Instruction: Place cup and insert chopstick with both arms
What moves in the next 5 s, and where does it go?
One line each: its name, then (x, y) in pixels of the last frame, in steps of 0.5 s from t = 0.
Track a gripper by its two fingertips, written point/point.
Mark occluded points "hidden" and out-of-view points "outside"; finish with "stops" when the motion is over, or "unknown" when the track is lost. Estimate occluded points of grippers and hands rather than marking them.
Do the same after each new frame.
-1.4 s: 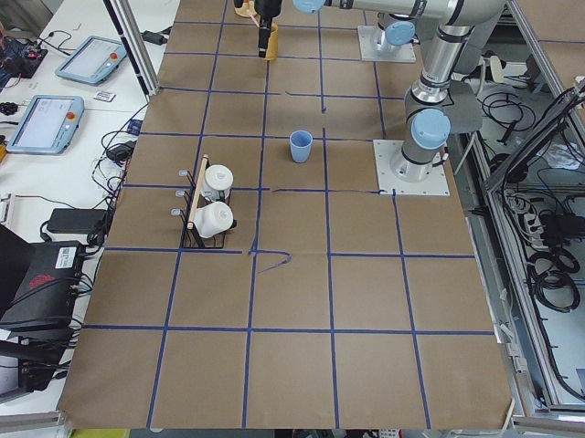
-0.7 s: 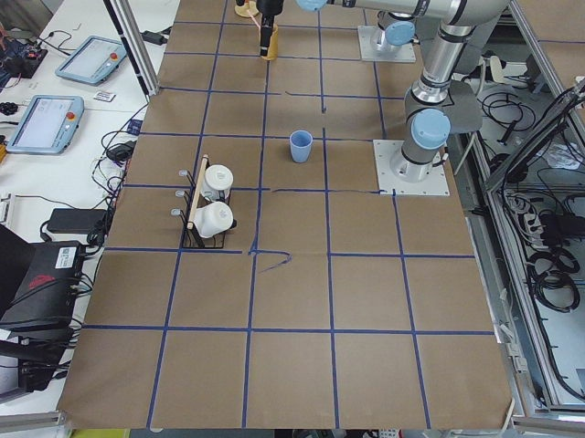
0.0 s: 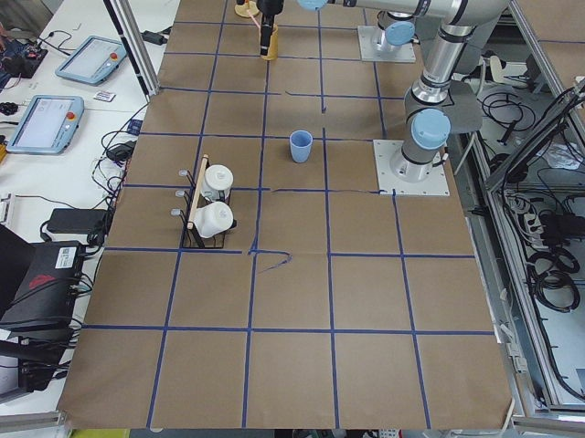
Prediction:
light blue cup: (301, 146) (301, 146) (301, 146) (301, 146) (301, 145) (302, 144) (302, 144) (299, 144) (288, 123) (286, 104) (298, 89)
pink chopstick: (261, 32) hidden hidden hidden (261, 32) (261, 32) (261, 31) (261, 29) (260, 20) (258, 14) (257, 12)
robot's left gripper: (264, 57)/(266, 39) (265, 57)/(266, 40) (271, 73)/(272, 56) (283, 117)/(284, 100) (300, 145)/(299, 128) (305, 147)/(302, 131) (305, 146)/(302, 133) (299, 138)/(299, 137) (281, 120)/(281, 119) (283, 93)/(283, 92) (297, 79)/(296, 78)
robot's right gripper: outside (253, 11)/outside (254, 25)/(254, 13) (261, 28)/(261, 15) (259, 27)/(259, 19) (257, 28)/(257, 20) (258, 26)/(258, 23) (259, 24)/(259, 23) (257, 17)/(257, 16) (258, 5)/(257, 4) (255, 2)/(255, 1)

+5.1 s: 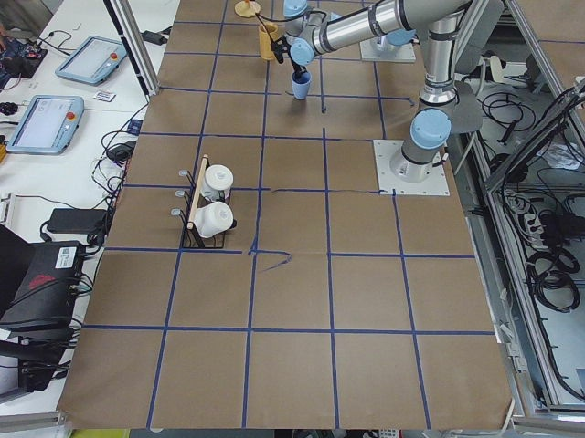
pink chopstick: (257, 11) hidden hidden hidden (281, 32) (288, 39) (295, 46) (297, 53) (298, 60) (296, 63) (294, 67)
robot's left gripper: (298, 79)/(298, 78) (296, 79)/(292, 70) (277, 65)/(267, 49) (271, 56)/(265, 38) (274, 59)/(273, 40) stops
robot's right gripper: (254, 2)/(254, 1) (253, 4)/(253, 3) outside outside (280, 17)/(279, 16) (294, 26)/(294, 25) (295, 39)/(295, 38) (296, 50)/(295, 49) (299, 54)/(299, 53) (290, 50)/(290, 43) (272, 24)/(271, 14)

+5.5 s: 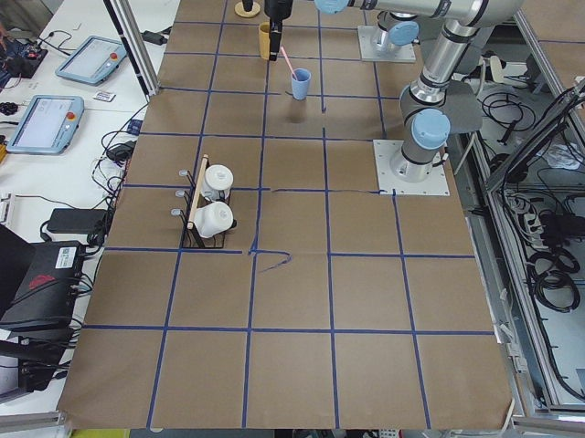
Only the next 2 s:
robot's right gripper: (272, 3)/outside outside outside outside outside

